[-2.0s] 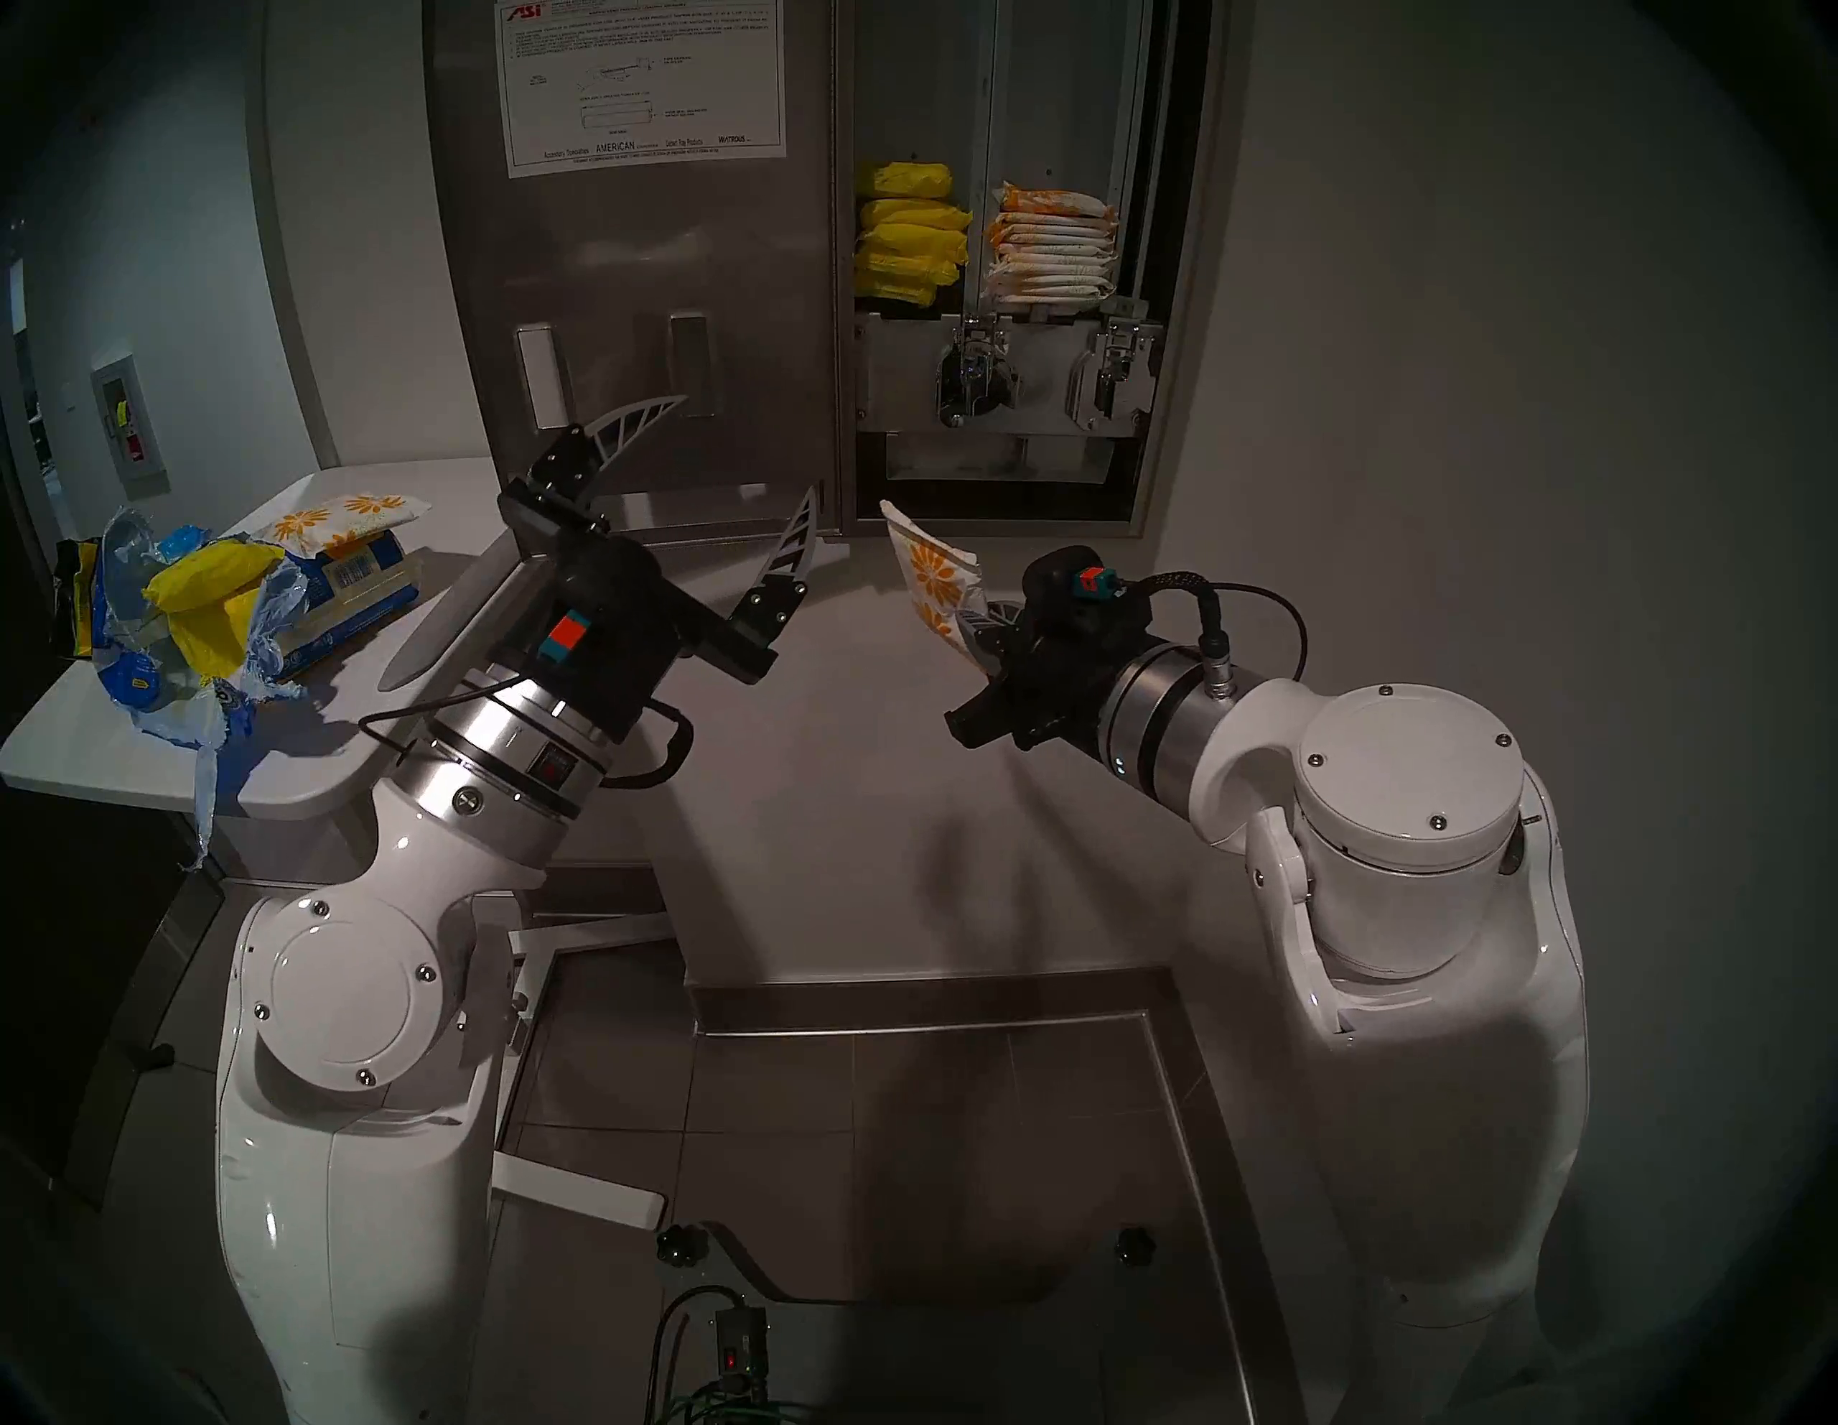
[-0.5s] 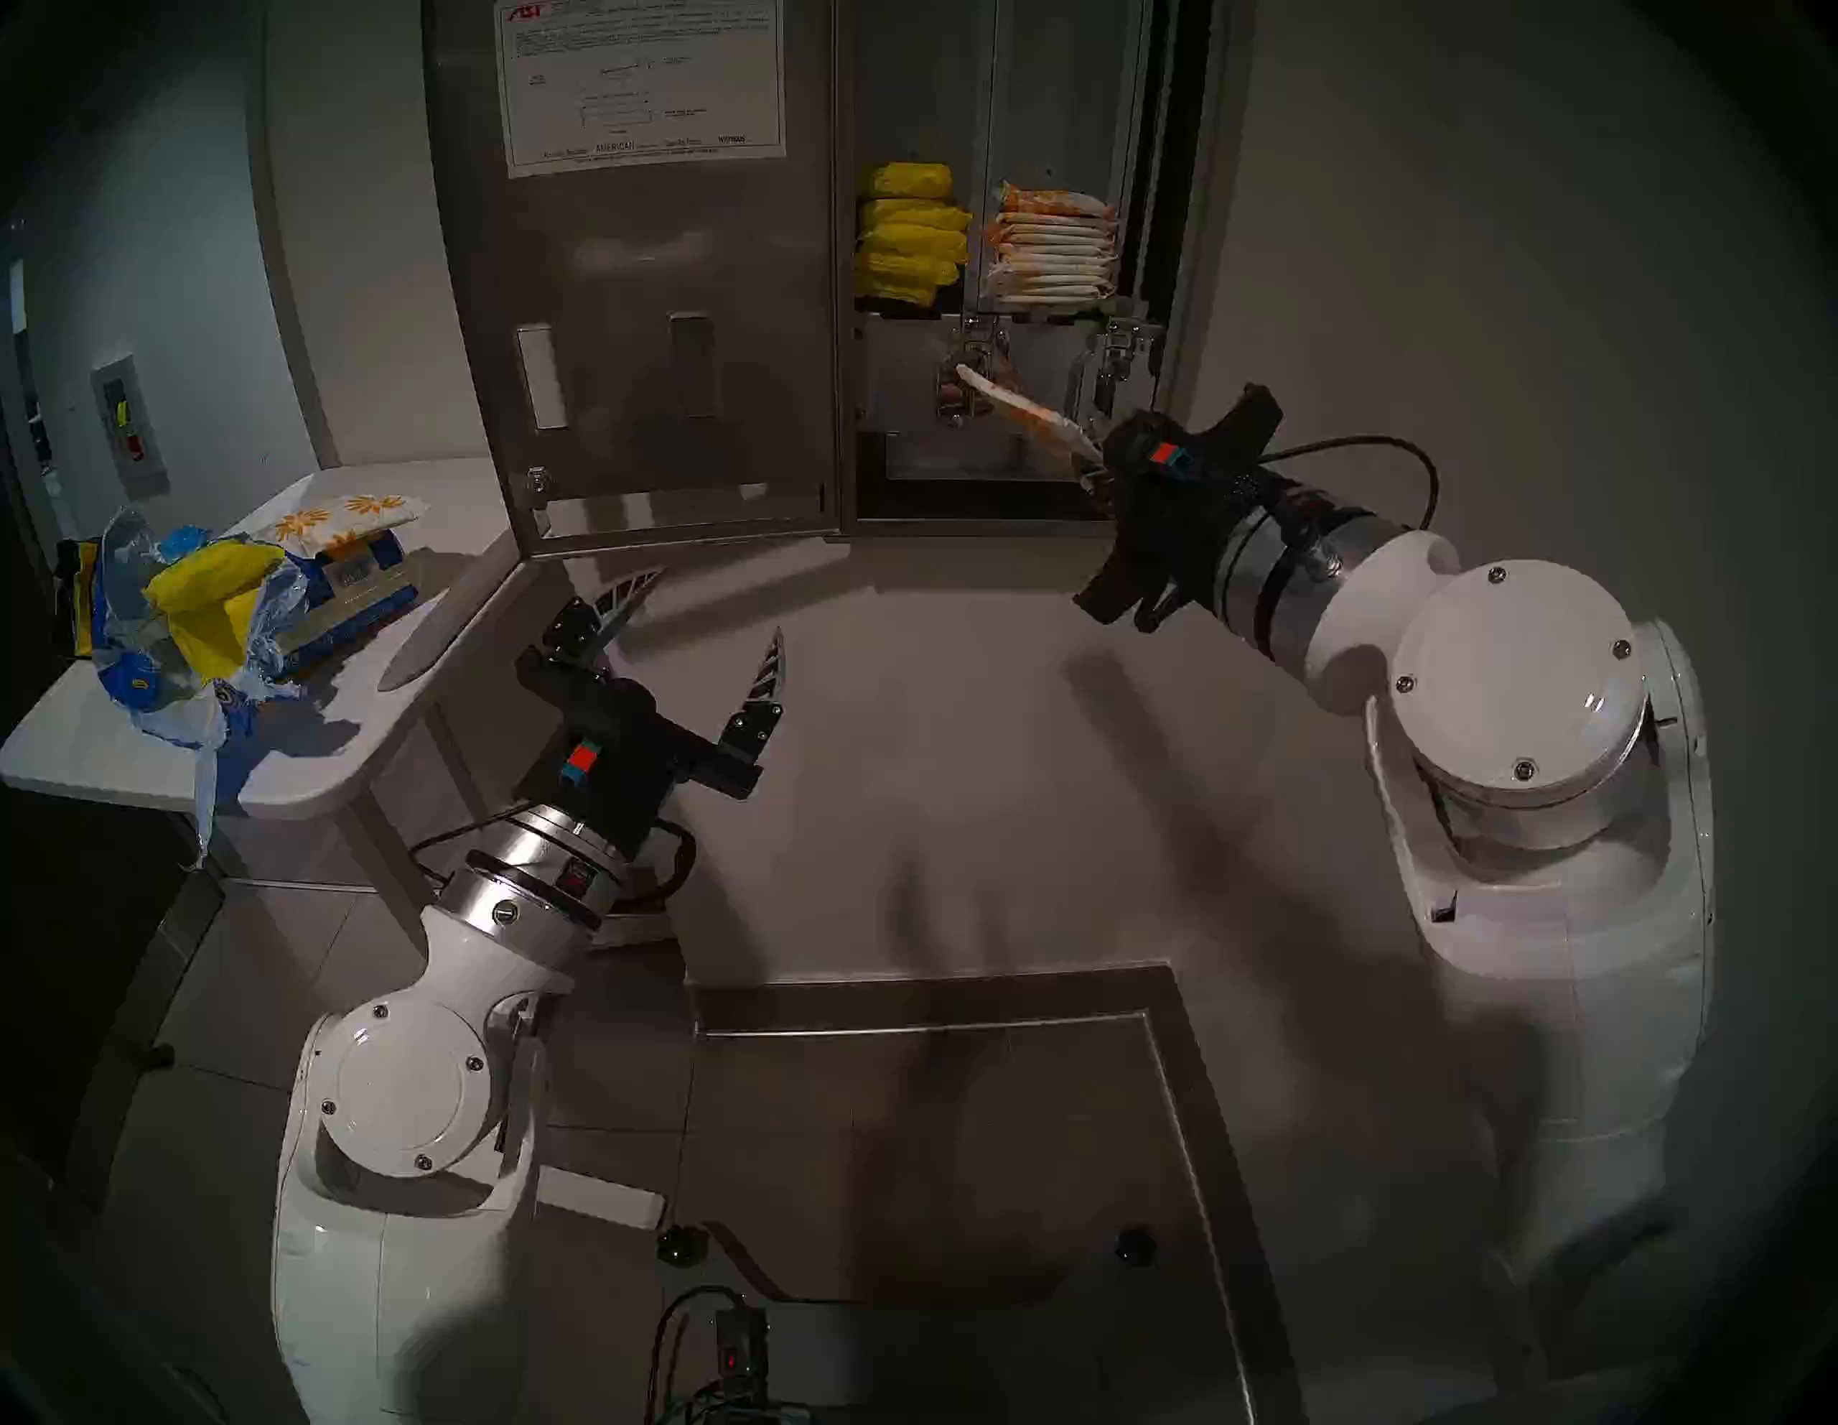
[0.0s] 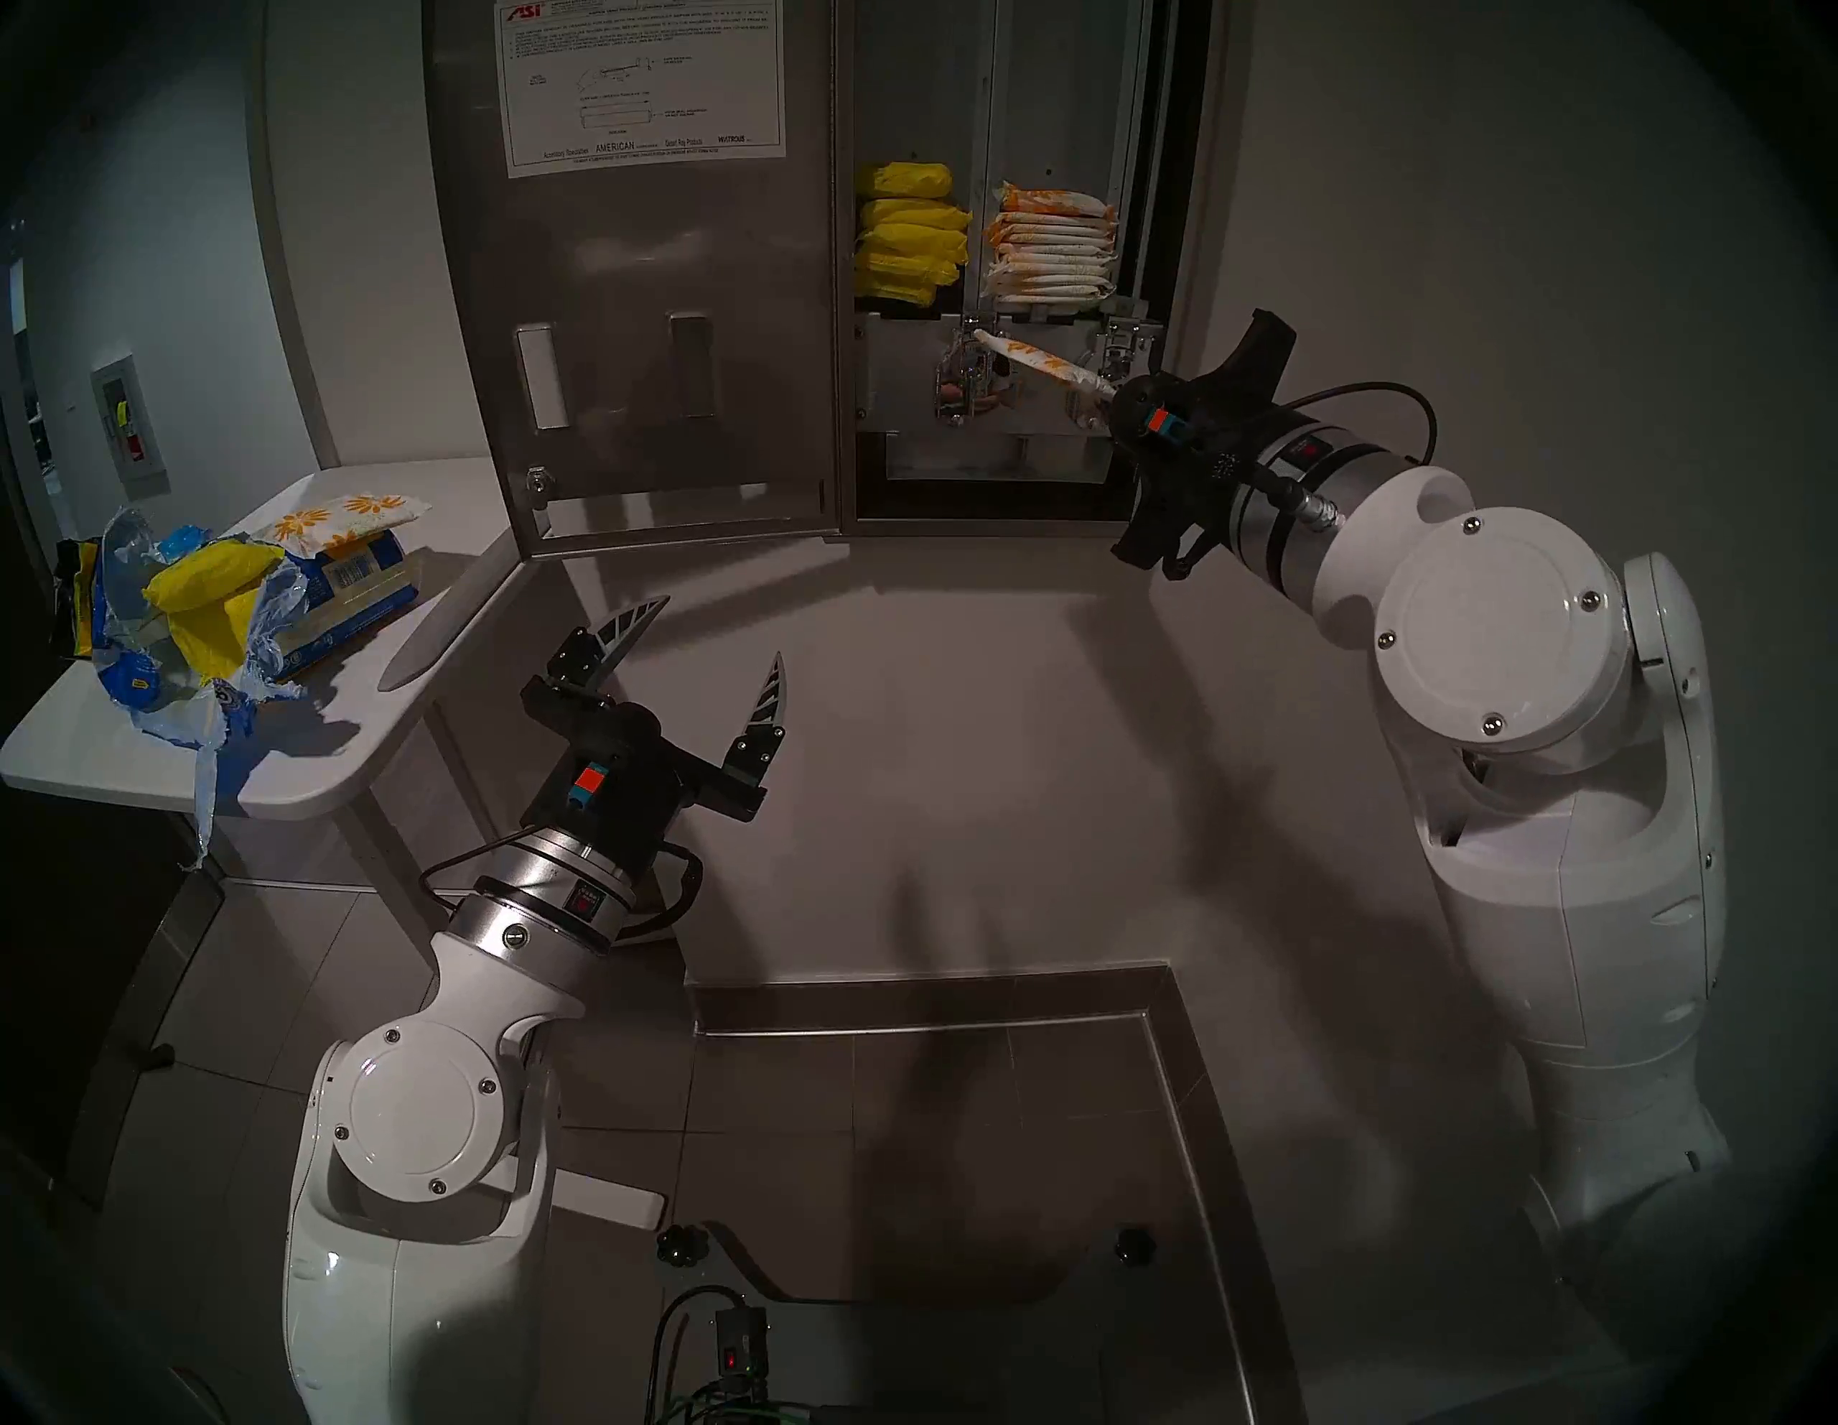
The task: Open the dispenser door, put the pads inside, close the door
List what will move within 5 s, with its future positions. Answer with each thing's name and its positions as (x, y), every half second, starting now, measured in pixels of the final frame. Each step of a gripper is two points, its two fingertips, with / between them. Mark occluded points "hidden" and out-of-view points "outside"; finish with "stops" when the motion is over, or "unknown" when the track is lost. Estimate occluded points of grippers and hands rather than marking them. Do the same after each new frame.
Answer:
white pad with orange flowers: (1045, 365) (1065, 305) (1057, 239) (1048, 190) (1048, 167) (1037, 164) (1037, 163) (1052, 159) stops
robot's left gripper: (639, 642)/(751, 698) (628, 681)/(739, 734) (625, 715)/(736, 766) stops
robot's right gripper: (1146, 413)/(1144, 416) (1172, 351)/(1171, 354) (1163, 279)/(1162, 282) (1150, 221)/(1148, 224) (1148, 190)/(1146, 193) (1127, 177)/(1126, 180) (1116, 170)/(1115, 173) (1147, 163)/(1146, 166) (1127, 184)/(1126, 187) (1090, 184)/(1089, 187) (1073, 173)/(1072, 176)

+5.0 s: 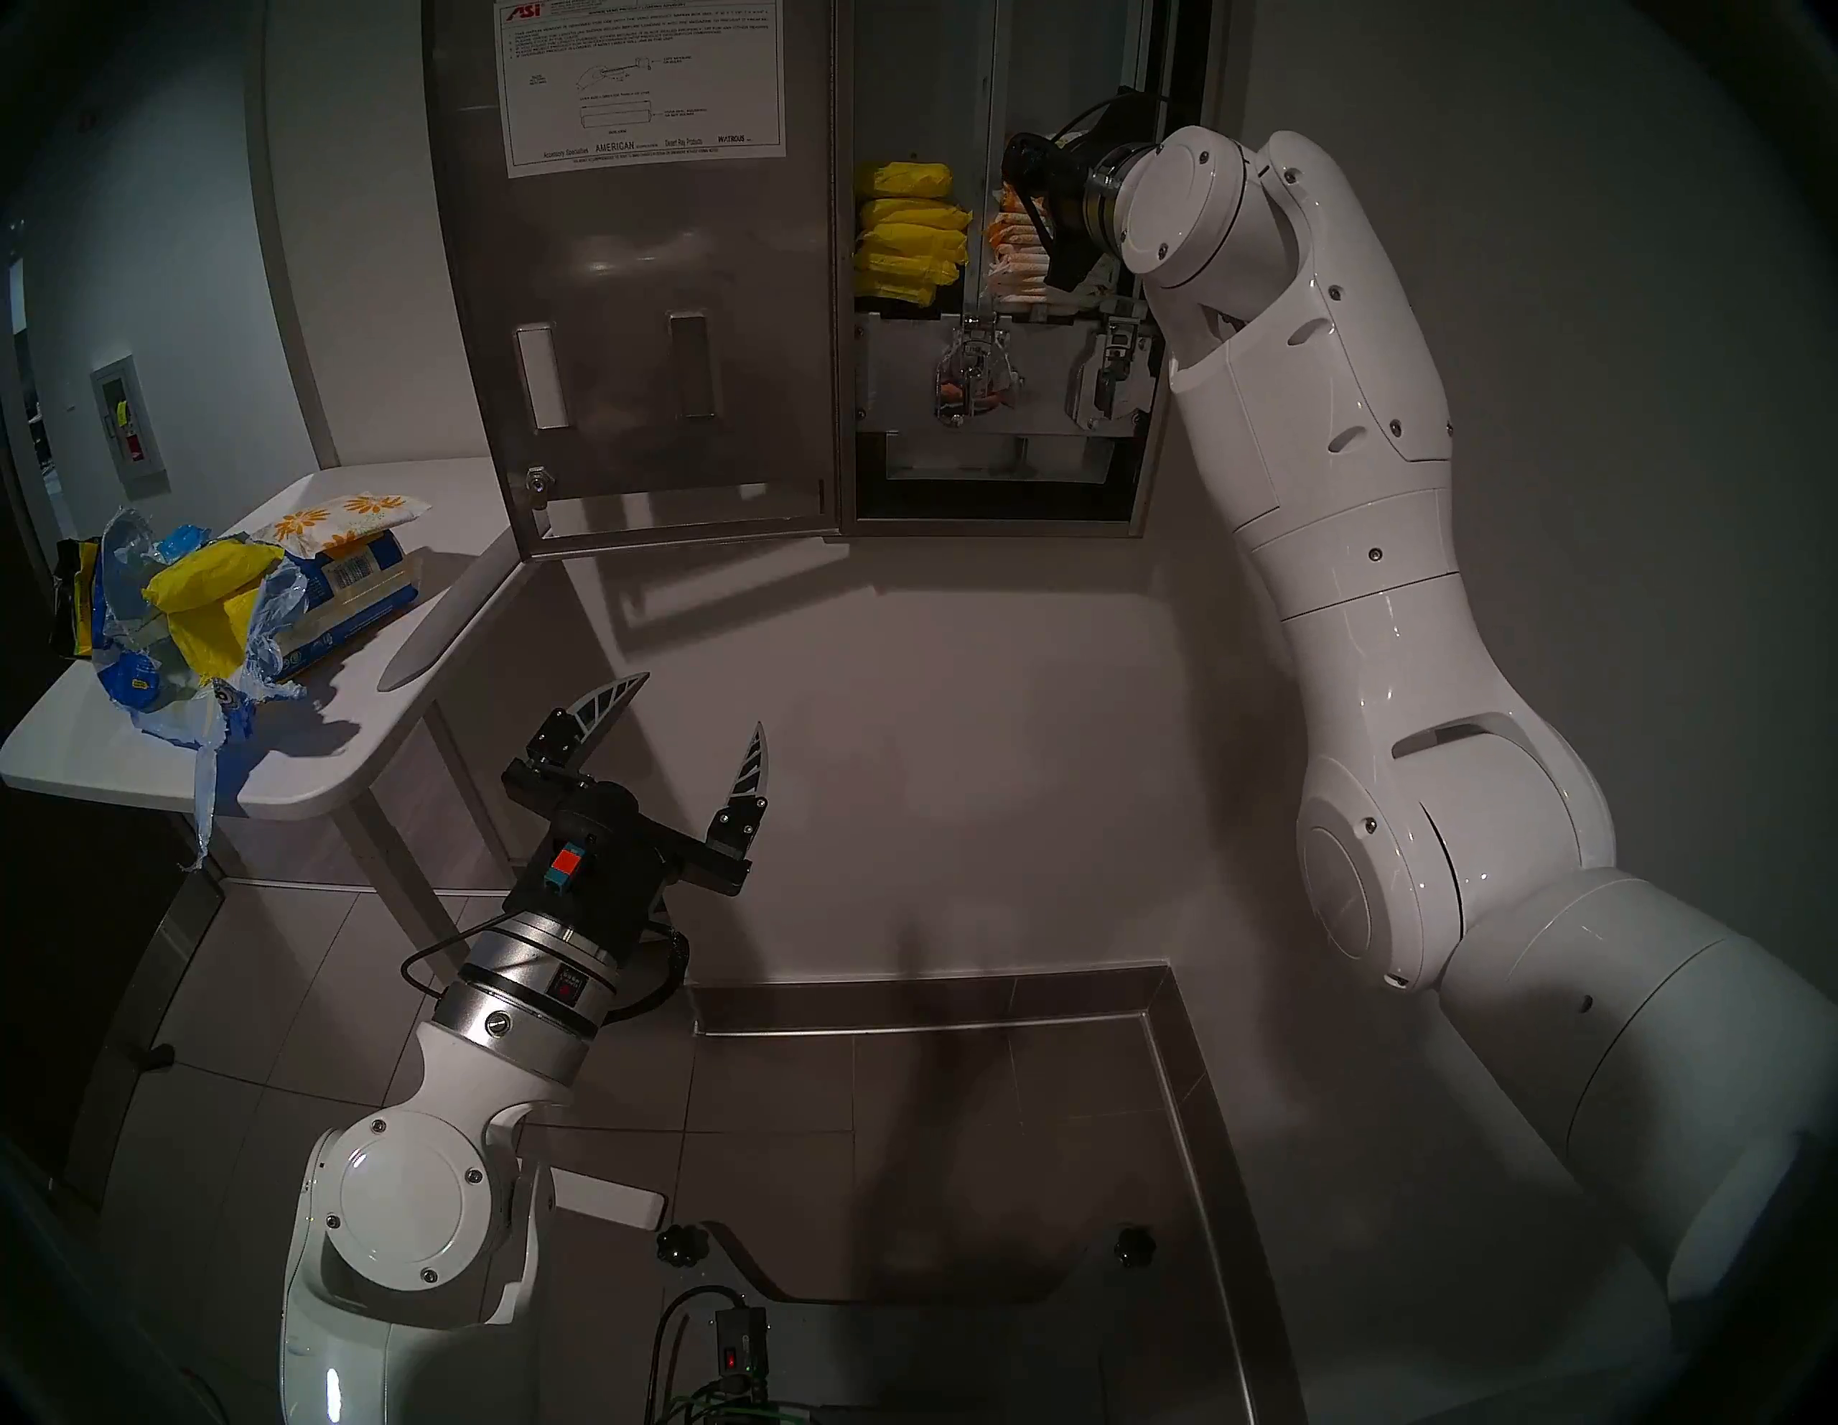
robot's right gripper: (1072, 173)/(1071, 175) (1065, 170)/(1063, 172) (1073, 178)/(1072, 180) (1075, 171)/(1071, 182) (1091, 123)/(1072, 171) (1101, 103)/(1067, 198) (1102, 107)/(1070, 205) (1116, 102)/(1082, 208) (1142, 82)/(1104, 191) (1181, 97)/(1126, 203) (1218, 257)/(1216, 259)

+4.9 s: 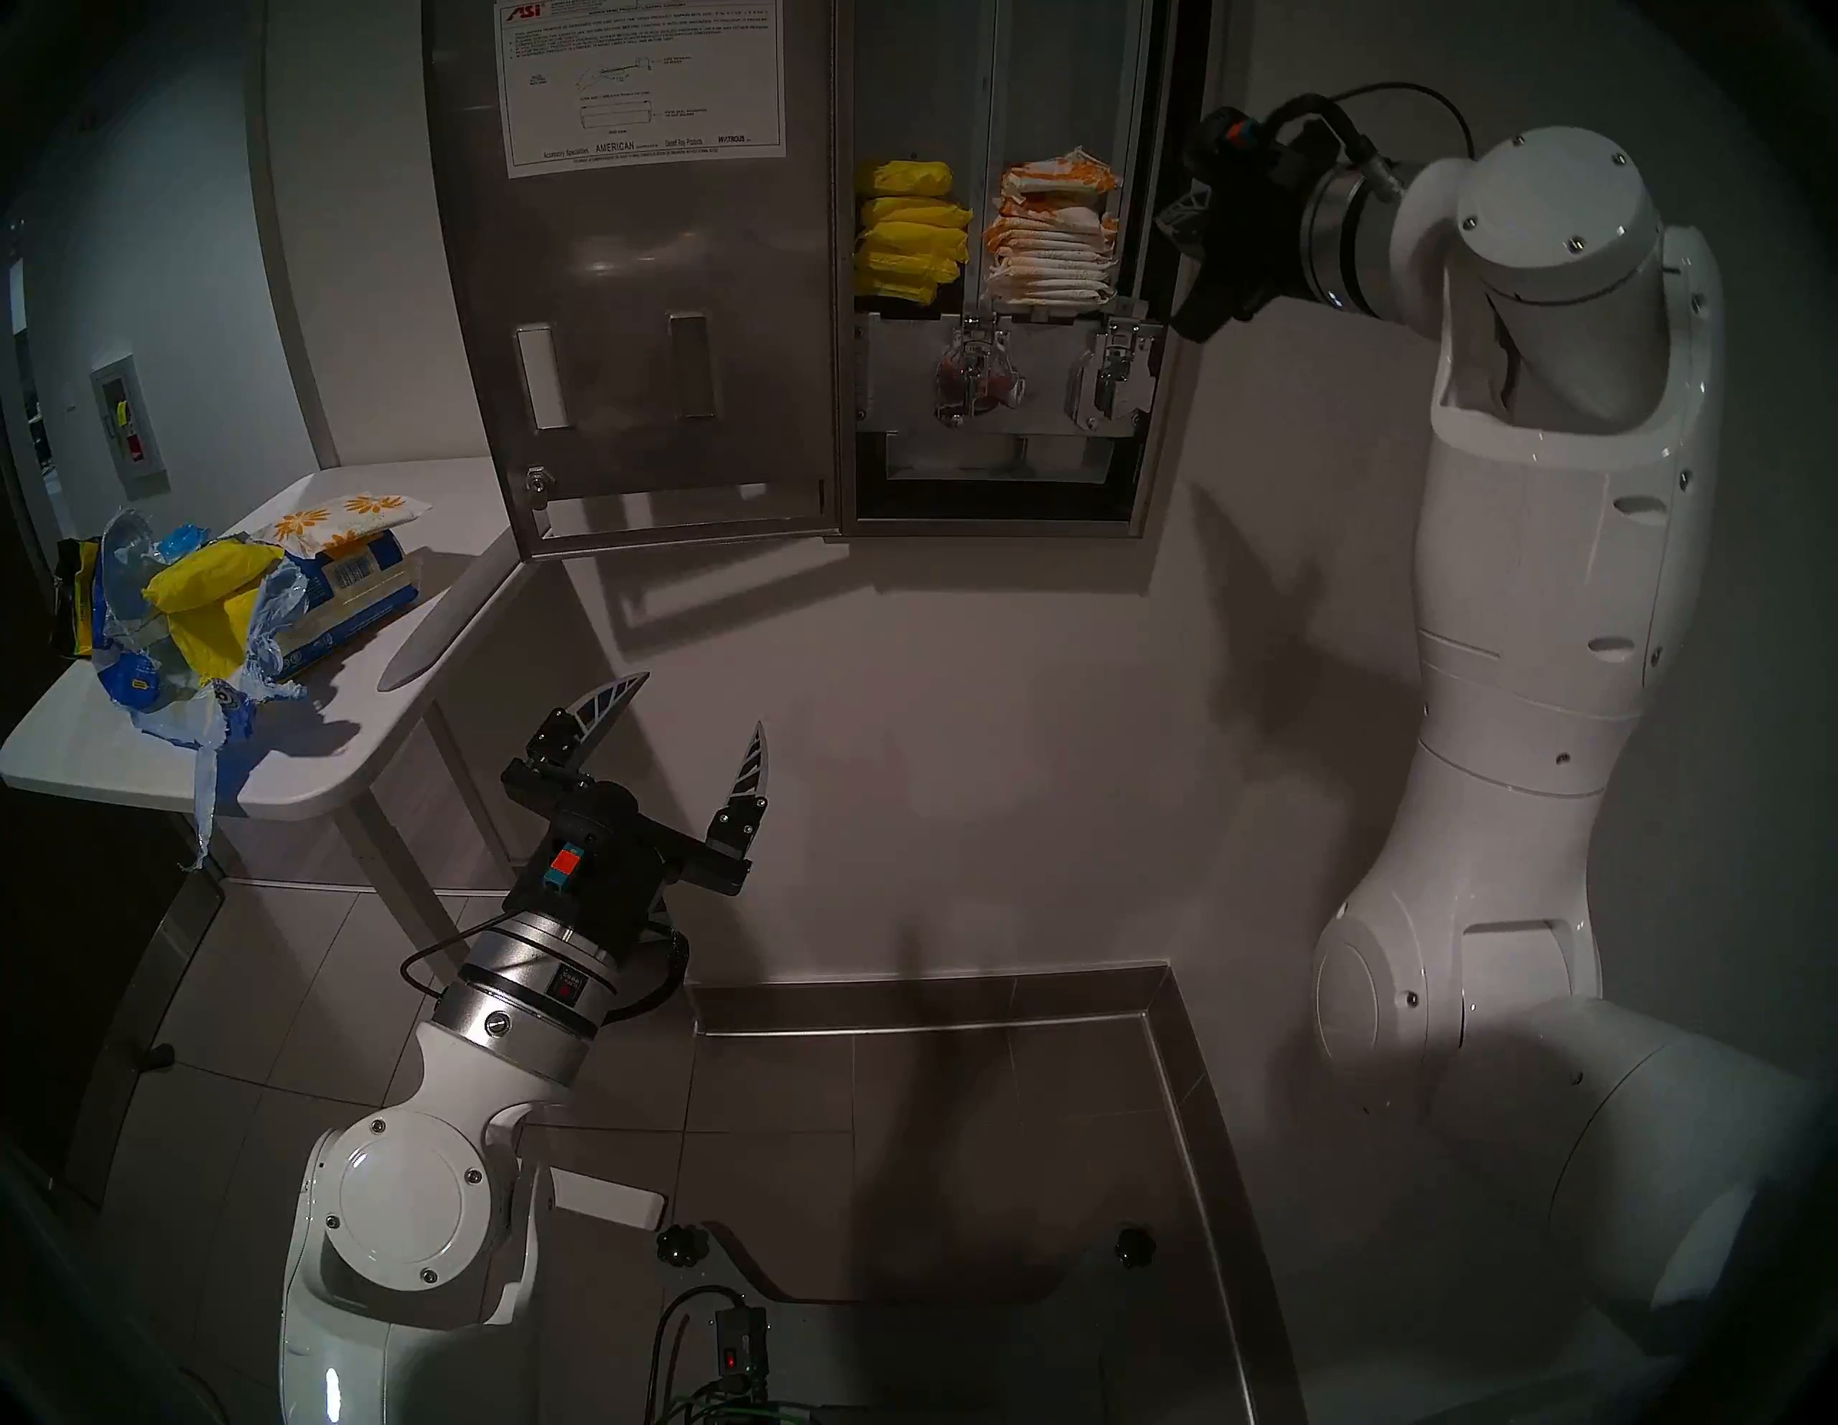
robot's left gripper: (619, 720)/(732, 770) (619, 720)/(732, 770) (619, 720)/(732, 770) (619, 720)/(732, 770) (619, 720)/(732, 770) (622, 719)/(735, 771) (587, 639)/(694, 715) (540, 556)/(623, 651) (489, 489)/(550, 593) (415, 459)/(460, 565) (375, 440)/(408, 546)
robot's right gripper: (1207, 221)/(1205, 224) (1248, 319)/(1246, 321) (1248, 415)/(1246, 418) (1231, 515)/(1228, 517) (1246, 516)/(1161, 582) stops

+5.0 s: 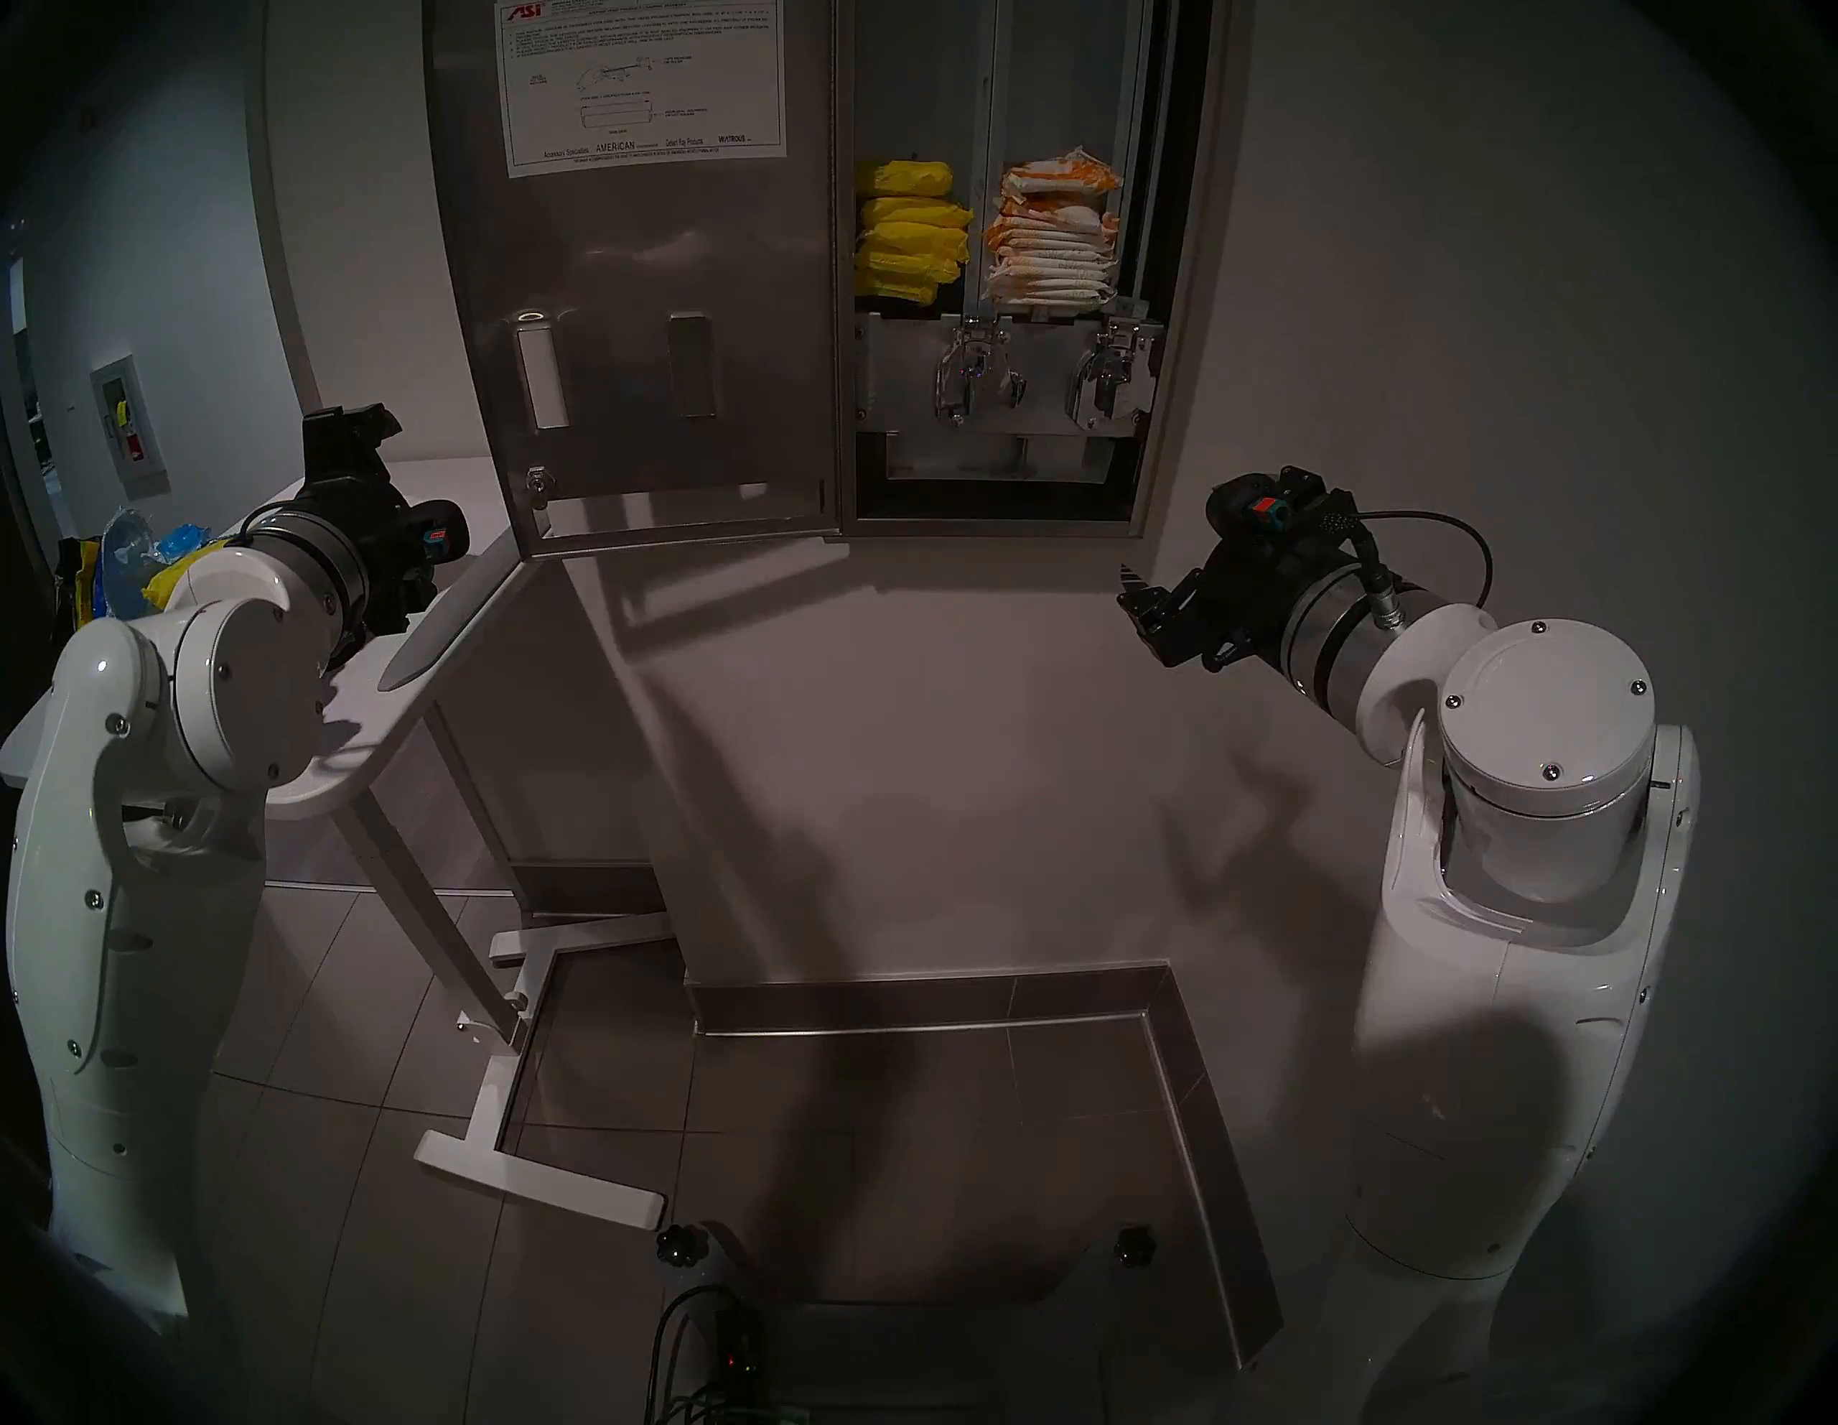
robot's left gripper: (375, 440)/(408, 546) (341, 419)/(365, 527) (346, 443)/(365, 549) (331, 422)/(352, 527) (330, 431)/(354, 535) (343, 437)/(368, 539) (371, 454)/(395, 552) (367, 425)/(394, 524) (358, 428)/(386, 526) (365, 436)/(392, 533) (372, 447)/(402, 540)

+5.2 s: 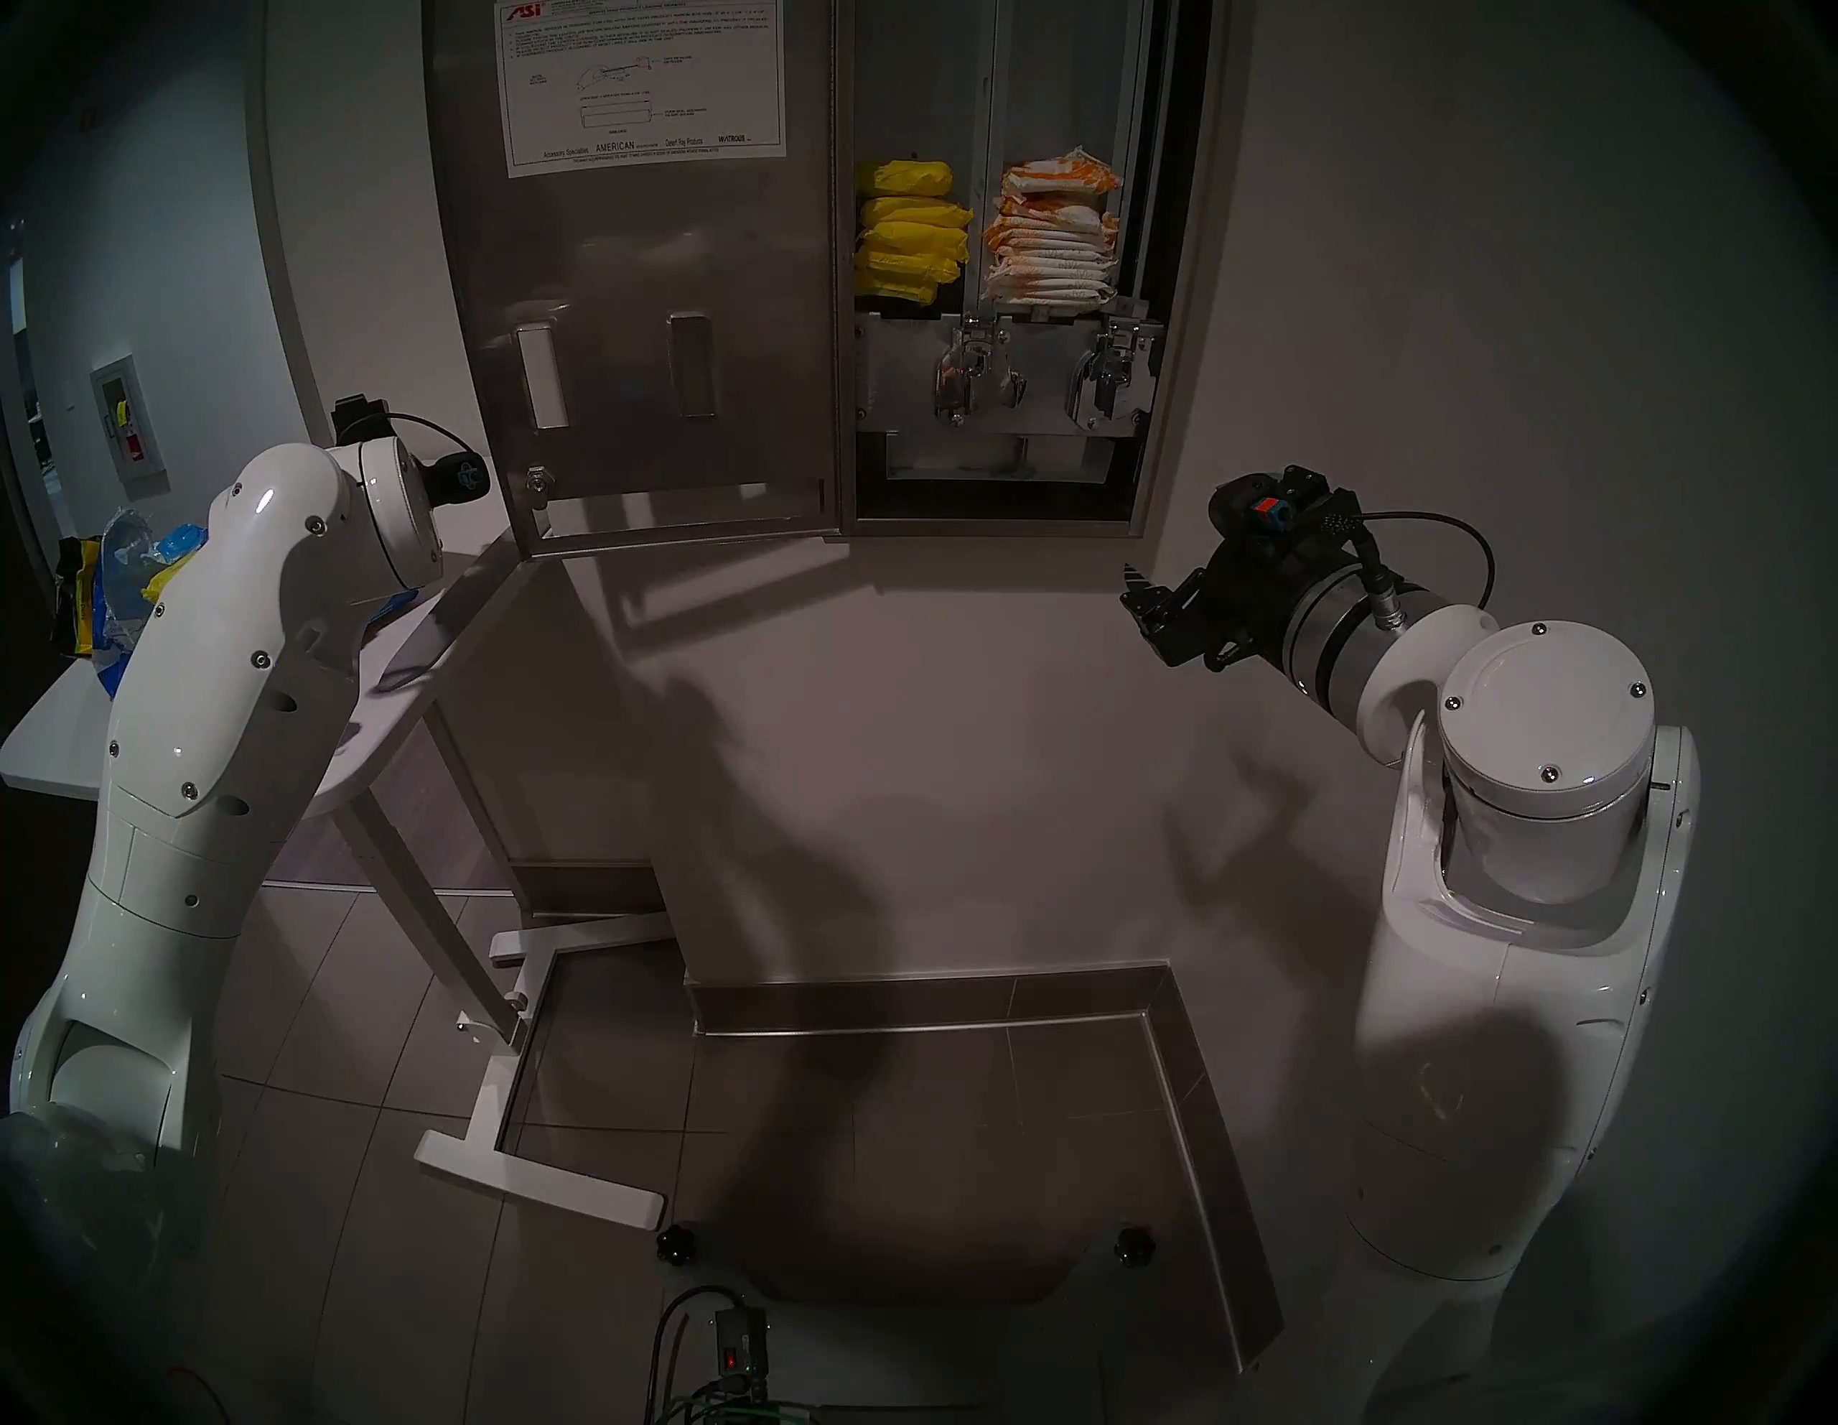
robot's left gripper: (373, 437)/(404, 530) (353, 420)/(386, 513) (333, 425)/(367, 519) (364, 463)/(376, 499) (375, 474)/(380, 489) (340, 436)/(374, 532) (319, 441)/(354, 537) (355, 497)/(356, 501) (394, 492)/(396, 496) (379, 462)/(381, 466) (408, 363)/(410, 367)

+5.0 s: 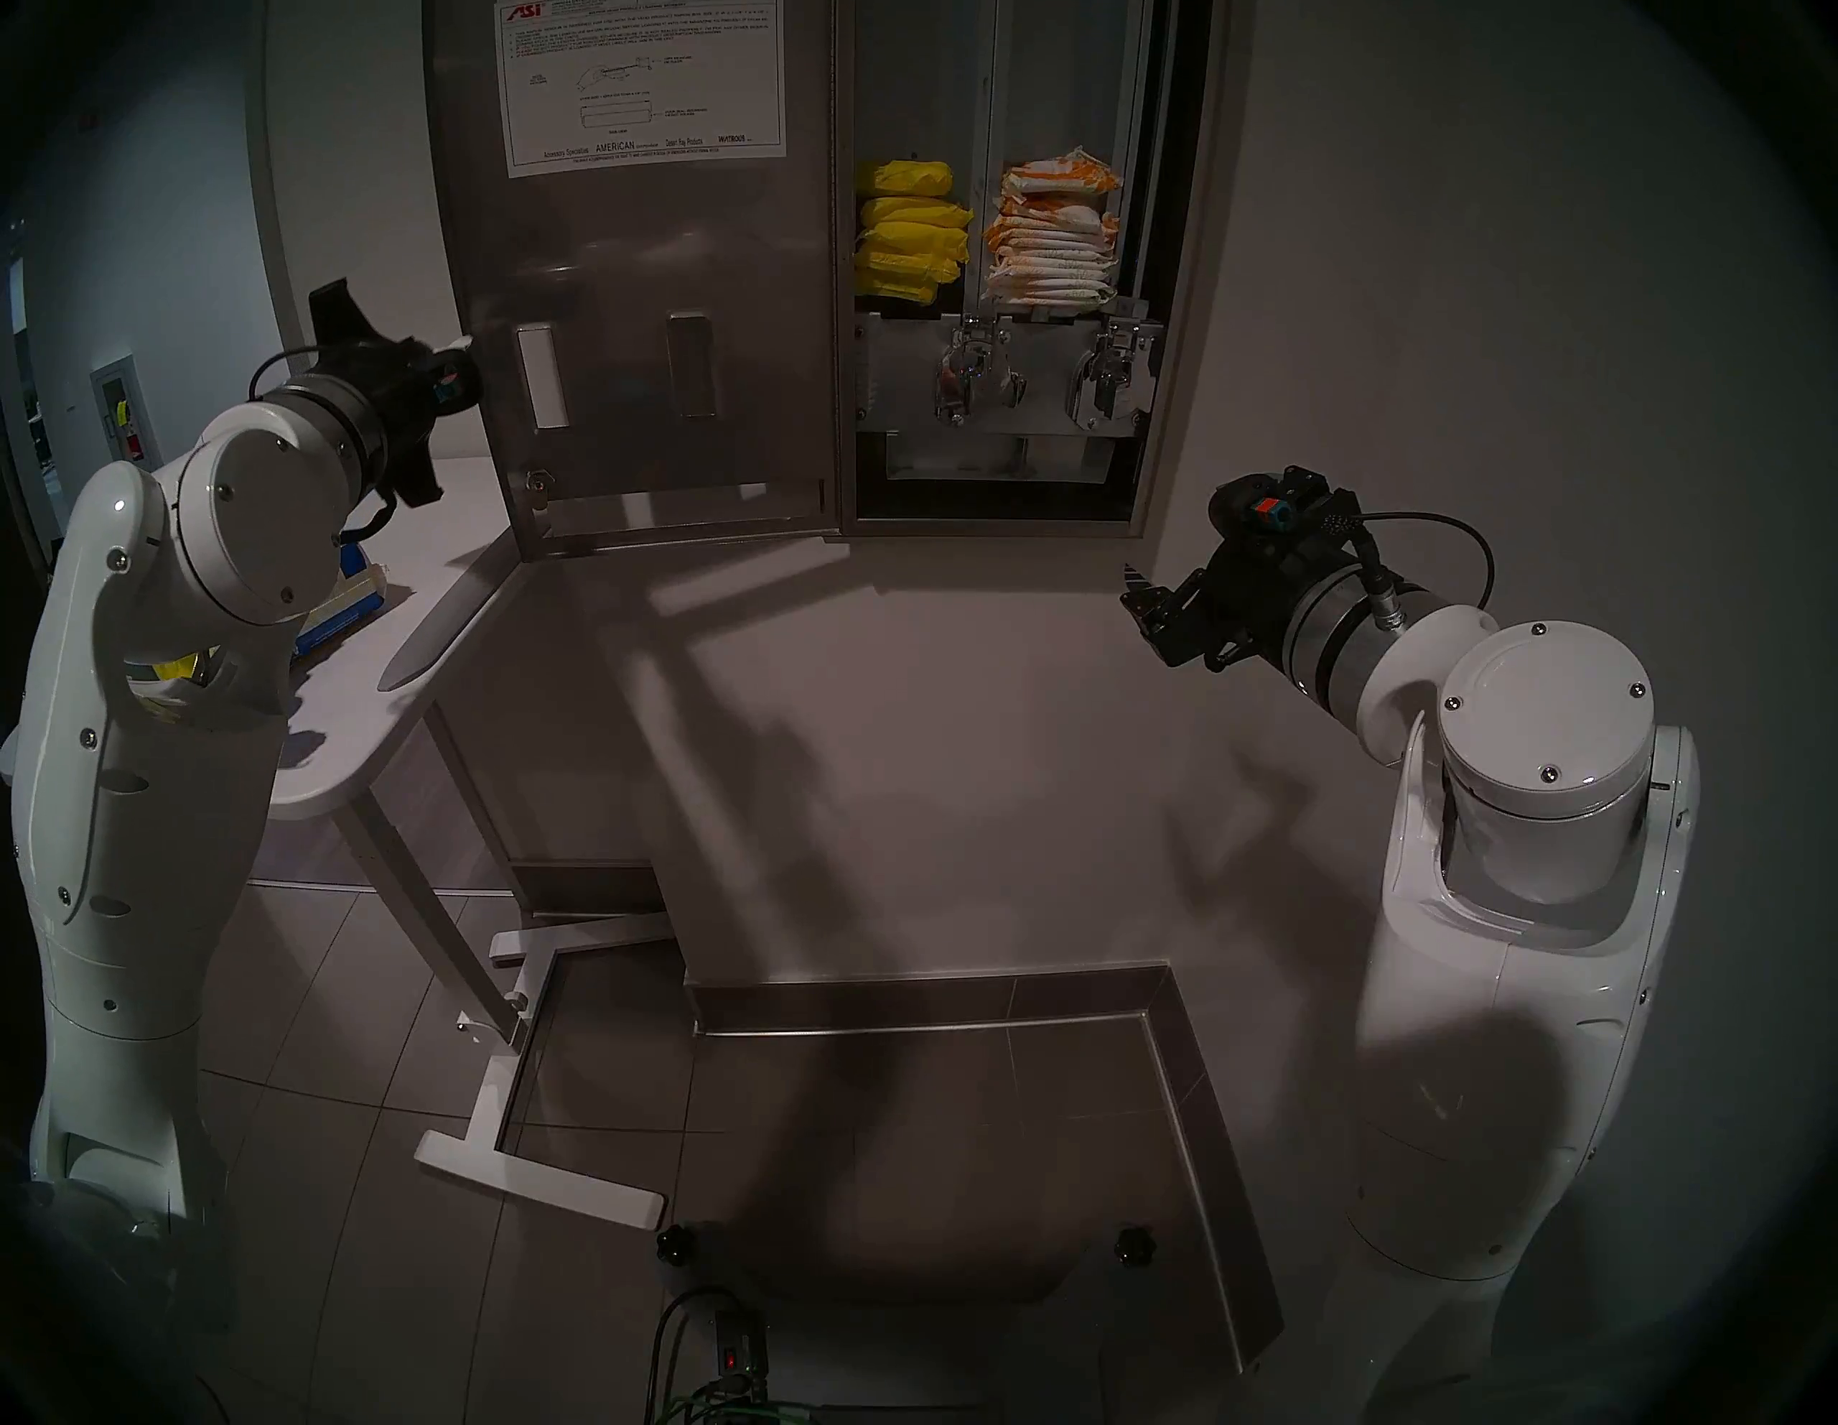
white pad with orange flowers: (428, 373) (534, 282) (721, 299) (796, 337) (846, 388) (823, 465) (865, 471) (953, 421) (987, 365) (1011, 319) (1043, 284)
robot's left gripper: (408, 363)/(410, 367) (442, 229)/(444, 233) (688, 279)/(691, 285) (845, 324)/(848, 330) (781, 360)/(785, 365) (756, 474)/(760, 478) (793, 501)/(797, 506) (911, 457)/(914, 463) (968, 398)/(970, 404) (985, 362)/(987, 368) (1030, 317)/(1030, 322)

